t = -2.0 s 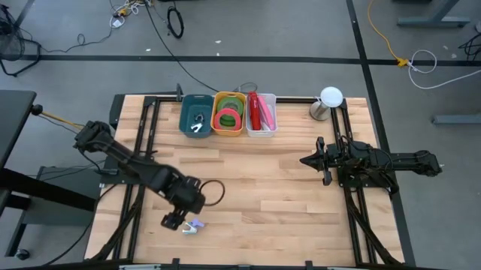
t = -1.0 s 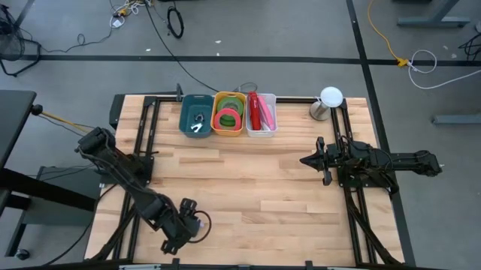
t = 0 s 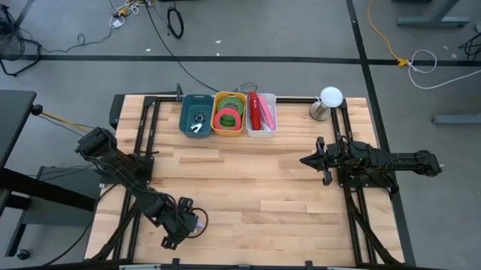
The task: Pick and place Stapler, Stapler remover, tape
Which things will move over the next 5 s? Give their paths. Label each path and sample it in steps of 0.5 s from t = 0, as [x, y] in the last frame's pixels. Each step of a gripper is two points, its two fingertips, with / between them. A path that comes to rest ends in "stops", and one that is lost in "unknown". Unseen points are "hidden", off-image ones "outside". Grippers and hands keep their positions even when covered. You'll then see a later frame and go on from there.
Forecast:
robot's left gripper: [191, 221]/[184, 238] [191, 219]/[185, 236] [193, 222]/[188, 239] [192, 222]/[187, 238] [189, 226]/[185, 237] [186, 230]/[183, 238] [183, 231]/[181, 238] [196, 219]/[193, 227] [207, 187]/[206, 194] [210, 159]/[211, 165] [202, 125]/[205, 130]

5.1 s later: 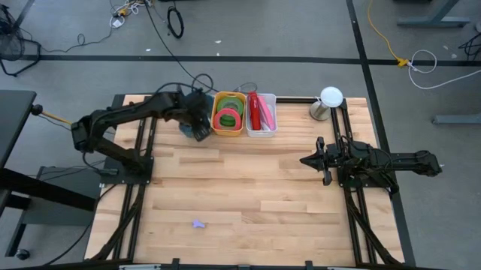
robot's left gripper: [201, 121]/[204, 126] [188, 104]/[193, 107] [193, 97]/[198, 100] [196, 104]/[201, 106] [196, 107]/[201, 109] [192, 105]/[204, 110] [191, 108]/[204, 114] [197, 121]/[209, 130] [203, 144]/[210, 157] [204, 170]/[206, 185] [196, 198]/[191, 216]

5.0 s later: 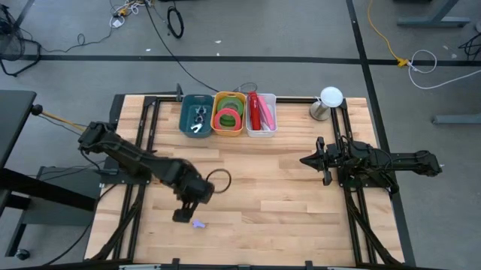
robot's left gripper: [196, 198]/[191, 216] [200, 214]/[195, 233] [209, 218]/[205, 237] [210, 223]/[205, 244] [210, 225]/[204, 245] [207, 222]/[202, 241] [203, 220]/[198, 238] [202, 223]/[199, 235] [201, 224]/[199, 234] [203, 221]/[201, 231] [201, 225]/[200, 230]

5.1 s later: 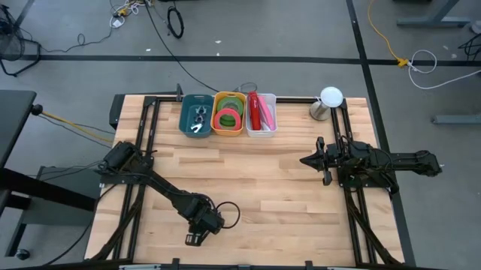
robot's left gripper: [201, 225]/[200, 230] [201, 226]/[200, 230] [204, 228]/[203, 231] [219, 213]/[219, 216] [224, 199]/[224, 203] [224, 172]/[225, 175] [219, 141]/[220, 144] [204, 116]/[206, 118] [198, 108]/[200, 110] [195, 117]/[198, 118] [198, 116]/[200, 118]

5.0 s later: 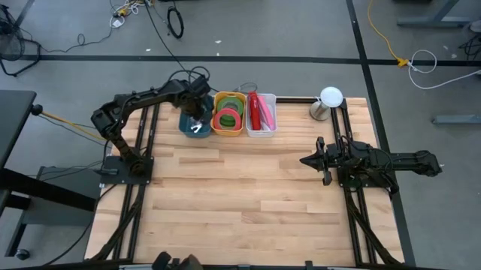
robot's left gripper: [198, 116]/[200, 118] [201, 115]/[204, 116] [200, 114]/[208, 119] [202, 120]/[209, 125] [213, 140]/[216, 145] [217, 153]/[217, 156] [221, 167]/[221, 167] [228, 172]/[228, 172] [218, 176]/[218, 176] [200, 182]/[200, 182] [194, 184]/[194, 184]

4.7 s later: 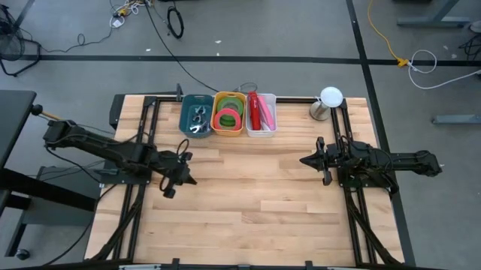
robot's left gripper: [197, 184]/[197, 184] [191, 183]/[191, 183] [188, 183]/[188, 183] [188, 181]/[188, 181] [189, 171]/[189, 171] [187, 167]/[187, 167] stops

